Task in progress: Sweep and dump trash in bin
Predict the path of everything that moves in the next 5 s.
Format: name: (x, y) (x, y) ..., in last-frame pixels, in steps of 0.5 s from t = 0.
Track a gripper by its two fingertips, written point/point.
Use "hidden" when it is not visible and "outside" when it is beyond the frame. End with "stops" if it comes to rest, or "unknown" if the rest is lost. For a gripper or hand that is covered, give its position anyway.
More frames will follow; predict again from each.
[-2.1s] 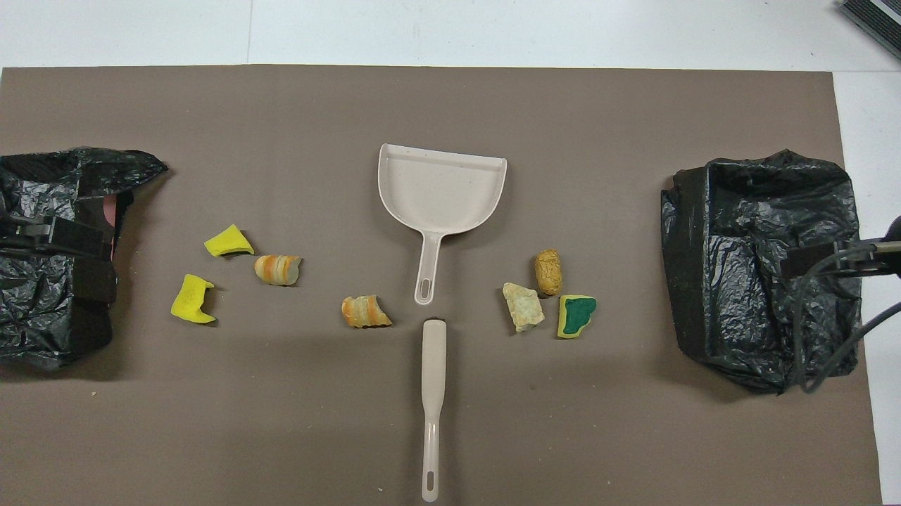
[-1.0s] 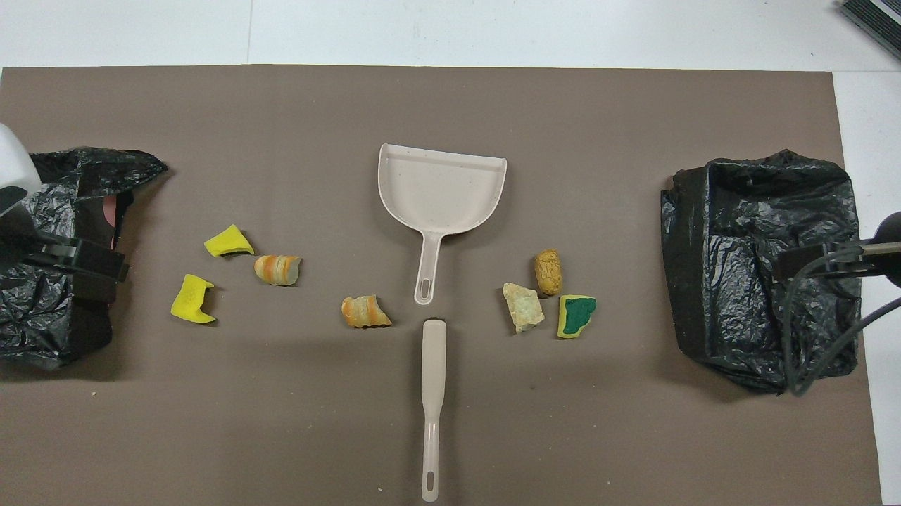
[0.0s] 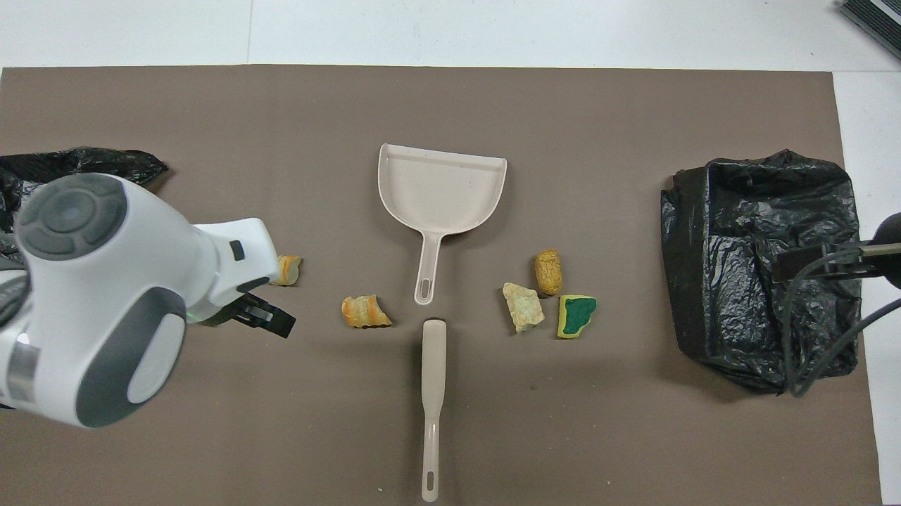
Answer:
beige hand brush: (432, 405) (432, 405) (432, 405) (432, 405) (430, 405) (396, 383) (334, 344) (295, 334) (160, 327) (163, 335) (182, 330)
yellow curved sponge piece: hidden (193, 299) (193, 299) (193, 299) (193, 299) (193, 299) (193, 299) (193, 299) (193, 299) (197, 294) (216, 282)
robot's left gripper: (317, 340)/(261, 316) (422, 400)/(367, 389) (460, 443)/(406, 437) (447, 443)/(414, 440) (437, 444)/(422, 444) (409, 423)/(394, 424) (346, 378)/(330, 383) (259, 342)/(243, 349) (172, 364)/(156, 372) (178, 380)/(162, 386) (202, 359)/(187, 362)
robot's right gripper: (853, 268)/(778, 271) (853, 270)/(778, 273) (852, 273)/(776, 276) (851, 276)/(776, 279) (851, 276)/(776, 280) (851, 276)/(776, 280) (830, 278)/(755, 284) (672, 275)/(602, 277) (504, 271)/(446, 265) (464, 247)/(412, 241) (449, 249)/(419, 246)

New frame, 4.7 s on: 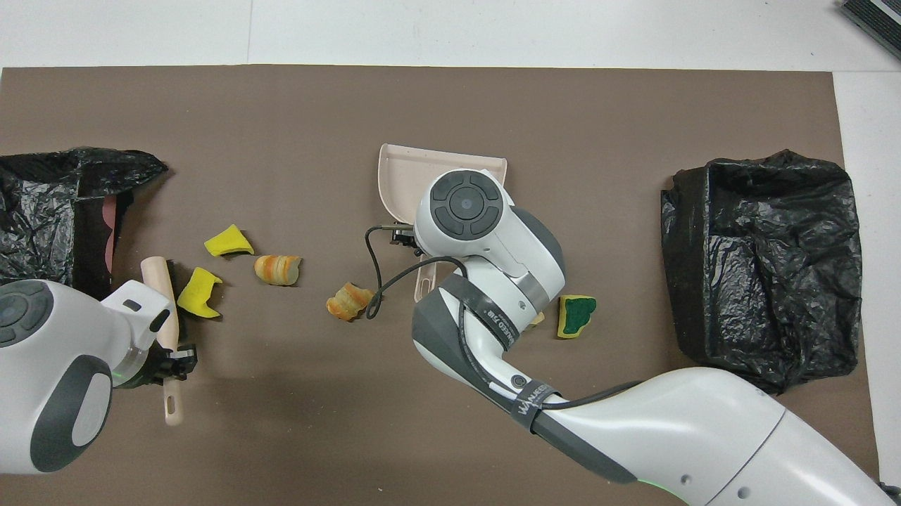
beige dustpan: (441, 214) (441, 215) (439, 224) (449, 296) (453, 314) (425, 313) (418, 312) (418, 312) (418, 312) (421, 307) (426, 298)
beige hand brush: (165, 337) (198, 323) (258, 328) (265, 308) (249, 289) (226, 250) (253, 264) (321, 304) (361, 334) (334, 301) (296, 256)
yellow notched sponge piece: (229, 242) (234, 235) (270, 223) (276, 221) (276, 221) (276, 221) (298, 223) (330, 215) (341, 212) stops
yellow curved sponge piece: (198, 292) (232, 273) (296, 278) (311, 269) (309, 268) (304, 264) (313, 256) (377, 233) (402, 225) stops
striped croissant piece: (277, 268) (277, 268) (326, 271) (343, 271) (345, 271) (338, 265) (346, 264) (389, 274) (423, 284) (441, 285) (451, 277)
striped croissant piece: (352, 301) (352, 301) (352, 301) (355, 302) (356, 302) (341, 298) (338, 295) (396, 317) (418, 328) (422, 325) (430, 316)
robot's left gripper: (183, 369)/(167, 373) (227, 356)/(212, 357) (271, 366)/(257, 365) (270, 346)/(255, 345) (228, 305)/(213, 304) (224, 281)/(210, 278) (259, 312)/(245, 307) (320, 343)/(307, 338) (357, 377)/(344, 371) (299, 312)/(284, 308) (268, 262)/(255, 256)
robot's right gripper: (461, 246)/(411, 240) (444, 250)/(427, 249) (477, 265)/(459, 271) (511, 330)/(500, 346) (504, 333)/(496, 350) (476, 334)/(467, 350) (476, 334)/(467, 349) (476, 334)/(467, 349) (476, 334)/(467, 349) (480, 338)/(468, 351) (491, 317)/(479, 331)

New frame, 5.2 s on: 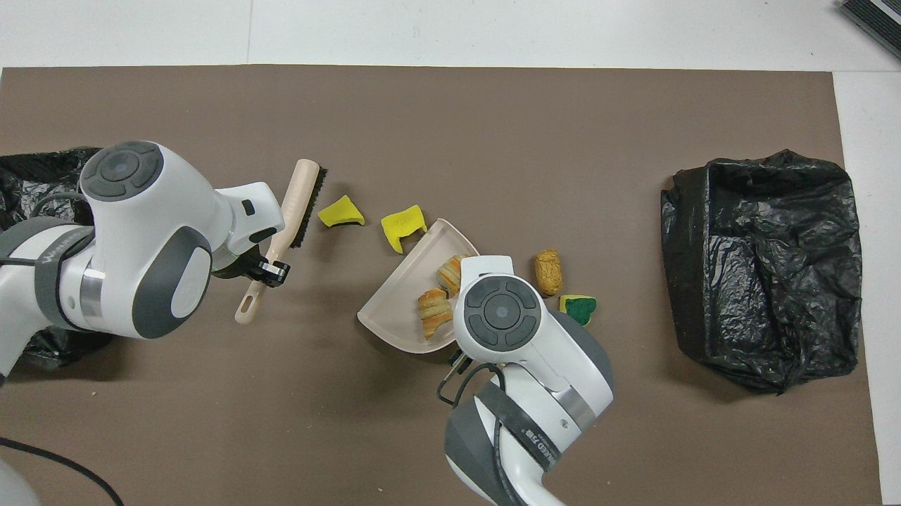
beige dustpan: (429, 294) (429, 276) (430, 275) (434, 270) (473, 250) (588, 223) (804, 272) (859, 289) (857, 290) (863, 293) (808, 284)
beige hand brush: (282, 238) (338, 253) (355, 268) (334, 263) (292, 256) (318, 294) (372, 380) (385, 396) stops
yellow notched sponge piece: (341, 212) (412, 264) (404, 266) (414, 266) (451, 244) (556, 217) (766, 284) (790, 308) (731, 313) (670, 322) (641, 326)
yellow curved sponge piece: (403, 225) (432, 249) (450, 253) hidden hidden (635, 222) (848, 264) (854, 270) (793, 281) (750, 316) (729, 333)
striped croissant piece: (455, 273) (456, 253) (455, 255) (454, 246) (494, 227) (610, 199) (801, 246) (813, 258) (768, 259) (740, 267) (726, 271)
striped croissant piece: (435, 311) (439, 295) (438, 294) (449, 292) (487, 274) (596, 251) (815, 301) (842, 310) (798, 310) (767, 321) hidden
robot's left gripper: (277, 263)/(265, 257) (322, 288)/(311, 281) (355, 316)/(345, 307) (303, 292)/(291, 285) (285, 303)/(271, 301) (344, 359)/(329, 359) (386, 427)/(371, 428) (396, 417)/(365, 420) (348, 320)/(295, 329) (258, 244)/(200, 253) (153, 232)/(87, 235)
robot's right gripper: (493, 305)/(484, 320) (494, 296)/(485, 311) (494, 297)/(486, 312) (500, 290)/(491, 305) (580, 271)/(567, 287) (741, 260)/(727, 277) outside outside outside outside outside

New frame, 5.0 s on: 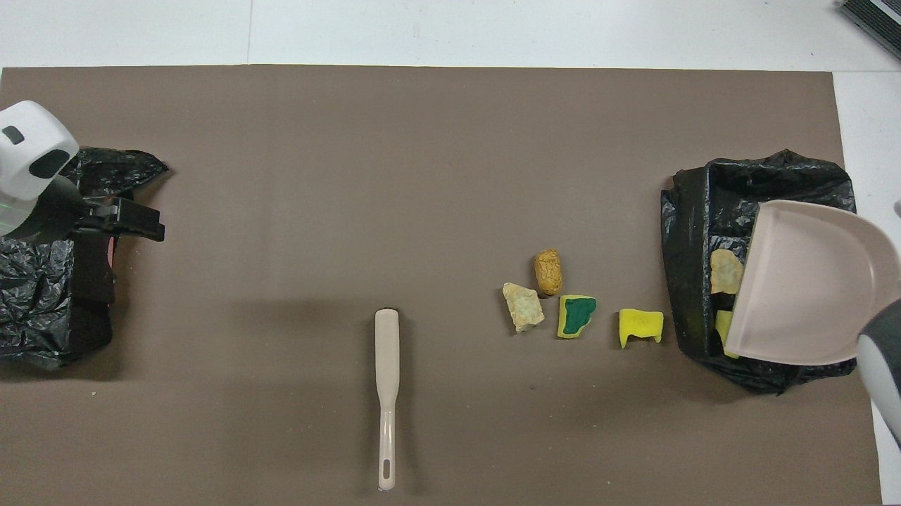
beige dustpan: (822, 287) (677, 256) (642, 253) (429, 253) (390, 236) (387, 239) (387, 239) (387, 239) (387, 239) (387, 238) (386, 227)
beige hand brush: (387, 396) (387, 396) (387, 396) (387, 396) (387, 396) (387, 396) (387, 396) (387, 396) (387, 396) (387, 397) (424, 383)
robot's left gripper: (158, 232)/(93, 235) (136, 236)/(64, 236) (130, 240)/(57, 238) (125, 240)/(51, 238) (127, 240)/(53, 238) (140, 233)/(67, 230) (217, 219)/(151, 209) (338, 240)/(282, 229) (394, 288)/(343, 279) (390, 305)/(357, 300) (380, 297)/(362, 294)
robot's right gripper: outside (748, 299)/(730, 316) (559, 305)/(538, 310) (430, 271)/(411, 270) (396, 266)/(379, 265) (409, 269)/(366, 269) (414, 334)/(356, 342) (413, 421)/(358, 435) (418, 424)/(369, 437) (399, 425)/(384, 429) (441, 422)/(425, 426)

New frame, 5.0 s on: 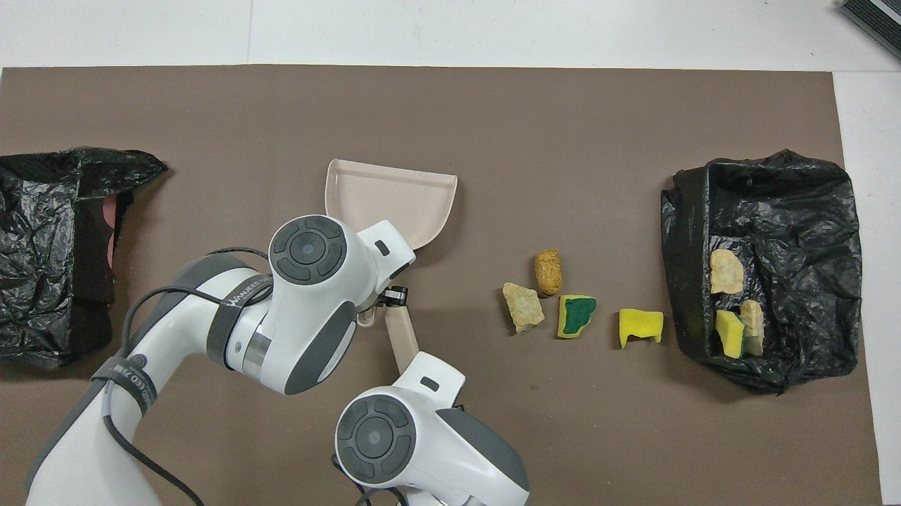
beige dustpan: (389, 231) (363, 194) (326, 179) (278, 206) (290, 245) (336, 280) (365, 305) (384, 318) (384, 318) (388, 320) (399, 324)
beige hand brush: (412, 385) (534, 357) (611, 337) (645, 353) (607, 348) (549, 340) (584, 338) (631, 326) (656, 310) (613, 319) (518, 340)
yellow notched sponge piece: (641, 326) (641, 326) hidden (638, 326) (608, 323) (542, 310) (577, 295) (588, 290) (588, 290) (564, 302) (490, 331)
pale bread piece with striped crust: (522, 306) (522, 306) (522, 306) (522, 306) (516, 307) (474, 312) (469, 314) (467, 315) (467, 315) (471, 316) (463, 321)
brown nugget: (548, 271) (548, 271) (548, 271) (548, 271) (544, 271) (515, 268) (509, 267) (507, 267) (507, 267) (499, 268) (476, 271)
green and yellow sponge piece: (576, 315) (576, 315) (576, 315) (576, 315) (567, 315) (500, 317) (498, 314) (528, 311) (528, 311) (519, 327) (496, 365)
robot's left gripper: (380, 298)/(363, 296) (347, 265)/(330, 262) (256, 256)/(240, 246) (187, 266)/(177, 250) (198, 275)/(196, 256) (262, 310)/(261, 291) (292, 336)/(291, 318) (299, 340)/(297, 322) (301, 344)/(299, 326) (314, 351)/(312, 332) (316, 350)/(314, 332)
robot's right gripper: (431, 422)/(416, 426) (547, 401)/(529, 403) (643, 358)/(626, 359) (665, 381)/(648, 381) (604, 375)/(589, 375) (551, 361)/(535, 362) (611, 372)/(594, 374) (656, 348)/(640, 351) (649, 343)/(634, 346) (556, 364)/(542, 367) (496, 372)/(481, 373)

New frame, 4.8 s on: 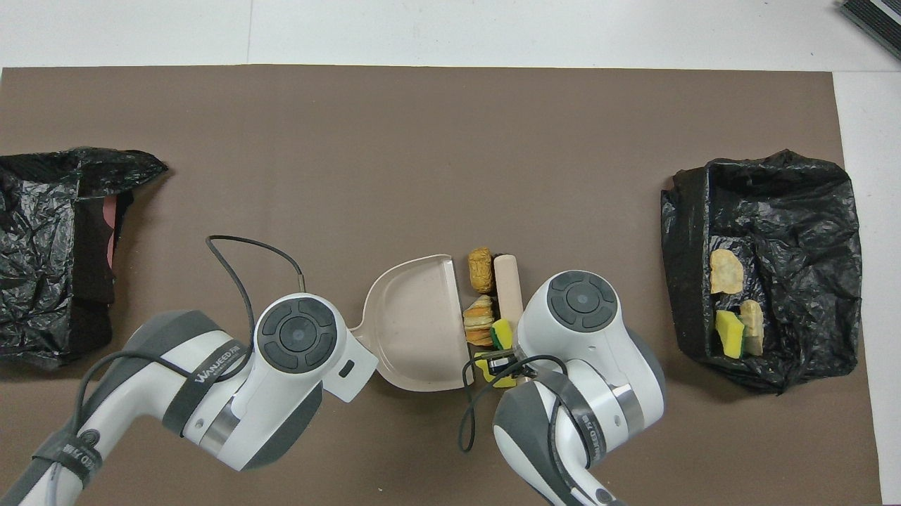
beige hand brush: (517, 339) (520, 343) (522, 347) (547, 389) (505, 395) (462, 382) (506, 356) (523, 334) (518, 326) (493, 348) (537, 342)
yellow notched sponge piece: (503, 335) (469, 325) (441, 318) (441, 322) (437, 322) (424, 302) (424, 298) (424, 296) (421, 293) (415, 289) (410, 274)
pale bread piece with striped crust: (479, 320) (439, 321) (404, 322) (404, 325) (403, 328) (400, 320) (402, 319) (403, 318) (402, 316) (400, 314) (395, 299)
brown nugget: (480, 270) (469, 272) (459, 274) (460, 279) (464, 282) (465, 284) (466, 287) (467, 284) (462, 283) (440, 283) (437, 267)
green and yellow sponge piece: (497, 368) (495, 358) (494, 350) (497, 349) (475, 342) (441, 324) (462, 325) (467, 322) (460, 322) (443, 329) (437, 314)
robot's left gripper: (316, 350)/(314, 332) (320, 347)/(318, 328) (321, 346)/(319, 328) (319, 345)/(319, 326) (321, 345)/(321, 327) (322, 344)/(323, 326) (321, 344)/(322, 326) (321, 345)/(322, 326) (322, 346)/(321, 328) (324, 344)/(323, 326) (309, 321)/(308, 303)
robot's right gripper: (516, 371)/(502, 373) (481, 368)/(466, 370) (538, 397)/(521, 397) (563, 435)/(547, 435) (505, 428)/(490, 428) (460, 420)/(444, 421) (524, 402)/(508, 408) (562, 318)/(549, 325) (515, 381)/(501, 386) (512, 380)/(497, 384) (563, 387)/(545, 389)

